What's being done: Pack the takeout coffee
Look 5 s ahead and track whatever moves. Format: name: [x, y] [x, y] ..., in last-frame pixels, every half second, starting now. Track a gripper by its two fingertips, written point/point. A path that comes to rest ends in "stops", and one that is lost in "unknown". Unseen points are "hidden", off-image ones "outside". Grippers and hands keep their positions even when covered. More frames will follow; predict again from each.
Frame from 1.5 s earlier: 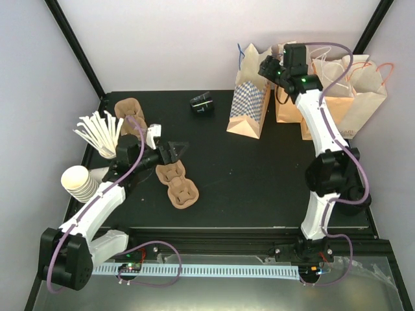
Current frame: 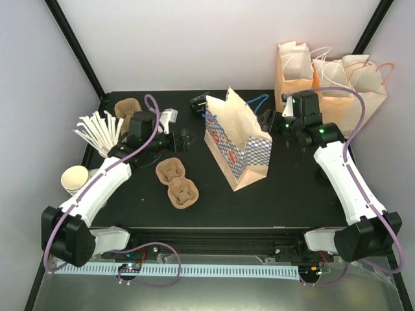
brown pulp cup carrier: [177, 183] [177, 183] [177, 183] [178, 182] [174, 174] [176, 159] [170, 162] [170, 160] [175, 157] [177, 163] [184, 167]
brown pulp cup carrier: [177, 183] [177, 183] [177, 183] [178, 183] [174, 174] [177, 160] [171, 163] [171, 160] [175, 158] [178, 164] [186, 168]
robot's left gripper: [182, 135]/[199, 136] [165, 123]/[188, 123] [156, 168]/[177, 167] [163, 192]/[182, 188] [165, 182]/[176, 178] [161, 162]/[176, 159] [164, 165]/[178, 164] [175, 170]/[189, 171] [181, 170]/[185, 171] [181, 176]/[184, 176] [186, 182]/[189, 181]
robot's right gripper: [259, 119]/[275, 123] [256, 124]/[274, 126] [243, 128]/[261, 121] [190, 187]/[203, 171] [190, 192]/[205, 183] [194, 183]/[210, 175] [195, 176]/[212, 168] [201, 175]/[218, 168] [201, 175]/[218, 168] [194, 173]/[209, 170] [191, 173]/[200, 174]

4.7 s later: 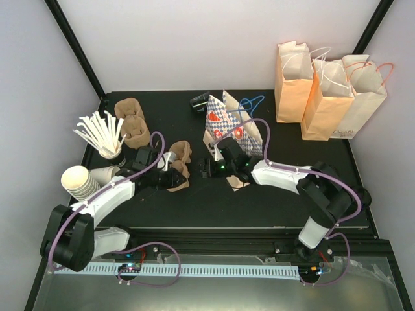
blue checkered paper bag: [233, 139] [237, 136] [237, 136] [239, 135] [241, 134] [241, 133] [244, 132] [246, 131] stops
brown pulp cup carrier: [178, 166] [185, 168] stops
brown pulp cup carrier: [180, 167] [187, 169] stops
robot's right gripper: [194, 170]/[206, 170] [190, 173]/[196, 174] [189, 173]/[194, 174] stops

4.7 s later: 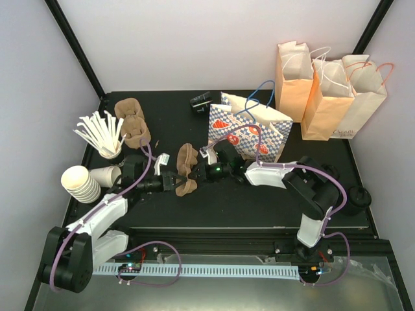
brown pulp cup carrier: [185, 170] [185, 170] [185, 170] [185, 170] [185, 170] [181, 170] [178, 168] [183, 169] [185, 169] [176, 162] [160, 149]
robot's left gripper: [184, 179]/[186, 179] [180, 181]/[187, 179] [183, 177]/[189, 173] [185, 174]/[189, 171] [187, 174]/[189, 172] [184, 172]/[185, 170] [181, 172]/[183, 170] [183, 172]/[185, 170] [184, 172]/[185, 171] [178, 165]/[180, 164] [163, 156]/[166, 156]
robot's right gripper: [189, 176]/[192, 176] [189, 176]/[192, 176] [189, 176]/[192, 176] [189, 176]/[191, 176] [189, 176]/[191, 176] [189, 176]/[191, 176] [190, 175]/[193, 175] [188, 176]/[195, 177] [187, 177]/[192, 177] [193, 177]/[197, 177] [196, 173]/[206, 172]

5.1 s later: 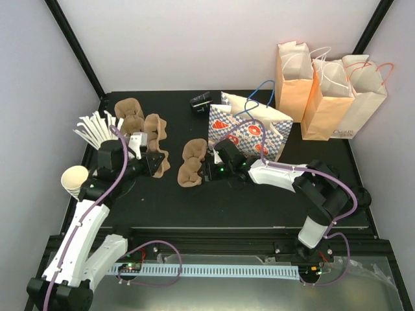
brown pulp cup carrier: [156, 145] [152, 144] [152, 144] [152, 144] [159, 148] [182, 167] [198, 198] [198, 198] [198, 198] [198, 196] [209, 163]
brown pulp cup carrier: [193, 163] [198, 163] [195, 165] [184, 165] [157, 166] stops
robot's left gripper: [160, 155]/[163, 155] [158, 154]/[161, 155] [158, 154]/[161, 155] [158, 155]/[161, 155] [157, 153]/[161, 153] [186, 174]/[190, 174] [193, 182]/[206, 186] [156, 163]/[175, 163] [151, 161]/[171, 160] [149, 159]/[169, 159] [150, 151]/[170, 150]
robot's right gripper: [198, 173]/[211, 171] [210, 175]/[224, 172] [201, 165]/[215, 162] [187, 171]/[200, 167] [163, 169]/[177, 163] [199, 169]/[215, 162] [215, 181]/[229, 172] [193, 197]/[203, 182] [194, 202]/[202, 189] [196, 199]/[200, 191] [201, 170]/[207, 164]

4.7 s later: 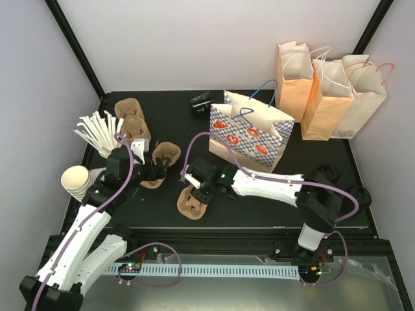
brown pulp cup carrier: [196, 193] [220, 138] [236, 98] [246, 99] [253, 101] [258, 110] [261, 116] [260, 116] [258, 118] [257, 123] [267, 121]
robot's left gripper: [148, 159]/[169, 159] [162, 139]/[180, 139] [196, 106]/[210, 113] [225, 104]/[234, 124] [237, 107]/[240, 124] [244, 129]/[244, 134] [241, 135]/[242, 144] [241, 111]/[244, 122] [246, 119]/[246, 121] [243, 126]/[243, 129] [243, 124]/[243, 125]
robot's right gripper: [195, 193]/[199, 186] [219, 137]/[227, 132] [246, 88]/[254, 87] [252, 96]/[257, 100] [260, 98]/[265, 103] [263, 108]/[269, 115] [268, 115]/[275, 121] [265, 114]/[271, 120] [267, 114]/[272, 121] [264, 116]/[269, 123] [275, 111]/[280, 118]

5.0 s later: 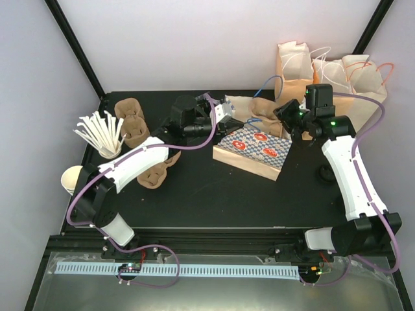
blue checkered paper bag: [253, 137] [255, 137] [256, 138] [258, 148] [260, 159] [262, 169] [259, 166] [258, 164] [258, 163] [253, 166] [241, 182]
brown pulp cup carrier: [267, 121] [267, 122] [268, 123] [268, 139] [267, 155] [267, 171] [259, 174] [254, 176] [254, 177] [247, 179] [234, 169]
robot's left gripper: [242, 124]/[243, 126] [240, 117]/[243, 129] [239, 117]/[242, 131] [247, 144]/[247, 148] [252, 167]/[252, 168] [257, 171]/[258, 176] [229, 127]/[240, 141] [232, 125]/[241, 137] [237, 130]/[238, 132] [232, 133]/[233, 134] [215, 146]/[215, 147]
robot's right gripper: [275, 111]/[280, 118] [274, 111]/[279, 118] [271, 112]/[278, 119] [267, 119]/[275, 124] [255, 140]/[264, 142] [257, 164]/[267, 163] [255, 165]/[265, 164] [248, 174]/[258, 173] [242, 190]/[257, 188] [234, 176]/[257, 172] [222, 191]/[244, 178]

